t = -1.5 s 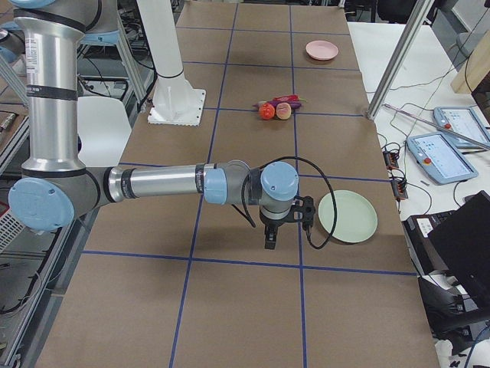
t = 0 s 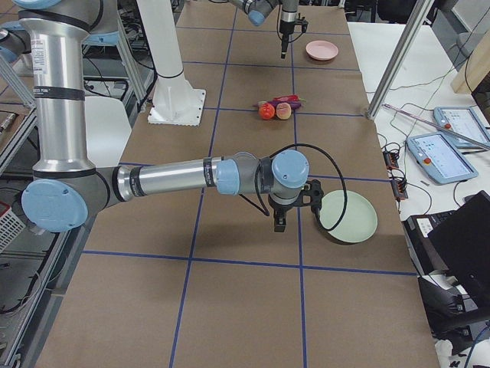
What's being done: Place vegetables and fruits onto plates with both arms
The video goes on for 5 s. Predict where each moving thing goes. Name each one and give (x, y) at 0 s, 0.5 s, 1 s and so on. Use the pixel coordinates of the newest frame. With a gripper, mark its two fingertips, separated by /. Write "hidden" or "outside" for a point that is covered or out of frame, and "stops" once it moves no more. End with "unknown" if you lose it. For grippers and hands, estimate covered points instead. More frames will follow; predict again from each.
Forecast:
red chili pepper: (286, 99) (286, 99) (286, 99) (286, 97) (286, 97) (286, 97) (289, 95) (292, 94) hidden hidden (330, 39)
robot's left gripper: (283, 53)/(282, 59) (280, 79)/(281, 86) (282, 89)/(283, 97) (283, 92)/(284, 98) (284, 92)/(284, 98) (285, 96)/(286, 102) (285, 99)/(285, 102) (292, 92)/(293, 95) (301, 81)/(302, 83) (310, 66)/(312, 67) (322, 48)/(324, 50)
robot's right gripper: (278, 198)/(278, 224) (283, 189)/(284, 215) (285, 186)/(286, 211) (286, 186)/(287, 211) (286, 187)/(286, 212) (286, 187)/(286, 212) (287, 184)/(288, 209) (298, 159)/(299, 183) (303, 119)/(303, 140) (297, 106)/(297, 123) (297, 101)/(296, 117)

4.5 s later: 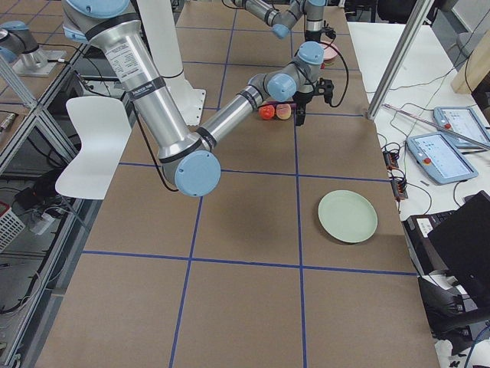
red chili pepper: hidden (330, 39) (329, 40) (327, 42) (326, 44) stops
robot's left gripper: (310, 67)/(311, 69) (321, 49)/(323, 51) (328, 38)/(329, 41) (327, 40)/(328, 43) (321, 46)/(322, 49) (319, 43)/(320, 52) (320, 40)/(321, 52) stops
robot's right gripper: (297, 106)/(297, 124) (296, 102)/(296, 117) (295, 100)/(294, 114) (292, 102)/(291, 116) (290, 104)/(289, 118) (290, 100)/(290, 113) (288, 99)/(288, 112) (284, 100)/(285, 113) stops

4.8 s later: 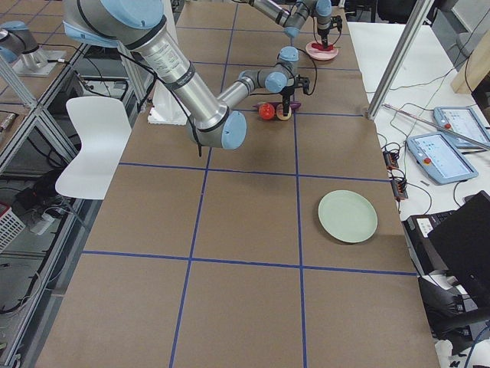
purple eggplant: (279, 105) (279, 105) (279, 105) (279, 105) (279, 105) (279, 105) (279, 105) (279, 105) (280, 104) (286, 99) (291, 95)
peach: (284, 112) (284, 112) (285, 111) (287, 107) (296, 105) (313, 115) (329, 125) (334, 138) (339, 150) (340, 156) (341, 163)
robot's left gripper: (321, 38)/(323, 50) (321, 38)/(323, 50) (321, 38)/(323, 50) (322, 42)/(324, 53) (318, 53)/(322, 61) (304, 74)/(309, 82) (290, 90)/(293, 99) (282, 98)/(284, 108) (280, 101)/(282, 110) (279, 106)/(280, 111) (291, 95)/(292, 99)
robot's right gripper: (285, 103)/(285, 115) (285, 105)/(285, 117) (284, 105)/(284, 117) (287, 101)/(287, 113) (298, 94)/(297, 106) (316, 102)/(317, 115) (328, 118)/(331, 132) (334, 134)/(338, 149) (337, 142)/(342, 157) (337, 144)/(343, 160) (339, 155)/(346, 171)

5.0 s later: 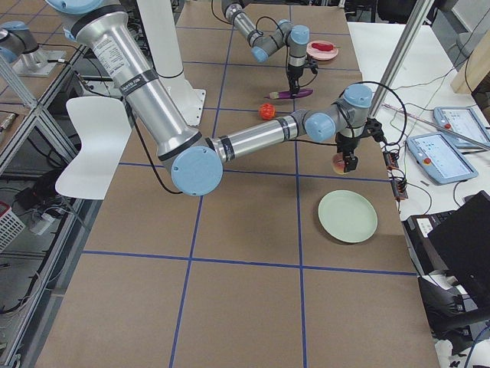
purple eggplant: (291, 94) (301, 72) (311, 50) (322, 28) (322, 33) (321, 39) (320, 45) (320, 48) stops
peach: (341, 163) (339, 176) (337, 189) (335, 202) stops
robot's left gripper: (292, 94)/(293, 98) (312, 70)/(313, 73) (322, 39)/(322, 43) (321, 30)/(321, 34) (322, 34)/(322, 38) (320, 43)/(319, 48) (319, 46)/(318, 51) (321, 41)/(319, 51) (325, 35)/(324, 46) stops
robot's right gripper: (339, 155)/(346, 171) (338, 171)/(346, 186) (337, 187)/(344, 202) (334, 188)/(343, 203) (337, 167)/(345, 183) (328, 136)/(333, 153) (314, 116)/(316, 134) (297, 109)/(297, 125) (283, 102)/(281, 117) (276, 98)/(274, 111) (270, 100)/(268, 113)

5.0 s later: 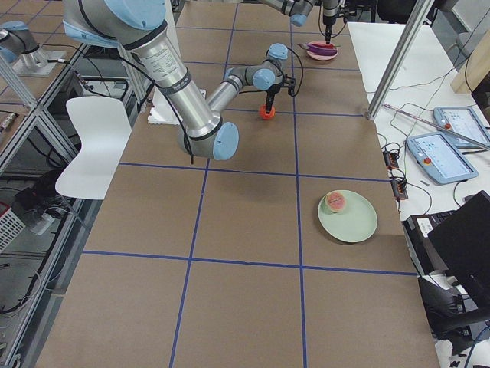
red pomegranate: (266, 111) (266, 111) (268, 111) (280, 108) (292, 105) (309, 119) (338, 160) (344, 181) (350, 203) (355, 218) (357, 225)
robot's right gripper: (270, 100)/(268, 113) (268, 104)/(266, 116) (267, 105)/(265, 117) (270, 101)/(269, 111) (287, 93)/(285, 105) (310, 113)/(311, 126) (336, 154)/(341, 168) (344, 189)/(351, 205) (349, 206)/(357, 222) (351, 203)/(360, 221) (354, 192)/(362, 210)

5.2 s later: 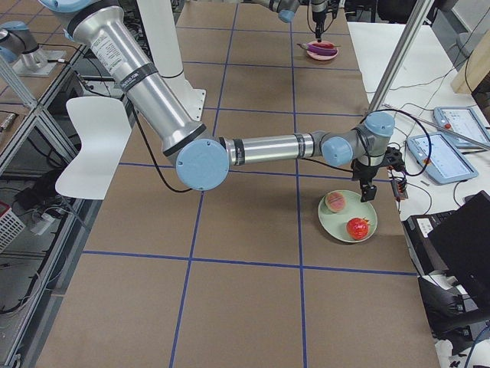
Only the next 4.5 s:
robot's left gripper: (320, 33)/(318, 43) (318, 31)/(313, 41) (305, 20)/(299, 28) (297, 5)/(292, 11) outside outside outside outside stops
robot's right gripper: (354, 181)/(362, 201) (336, 167)/(344, 188) (300, 181)/(305, 204) (289, 190)/(291, 215) (288, 195)/(286, 221) (288, 195)/(287, 222) (288, 195)/(287, 221) (287, 196)/(286, 223) (286, 200)/(284, 226) (285, 202)/(283, 229)

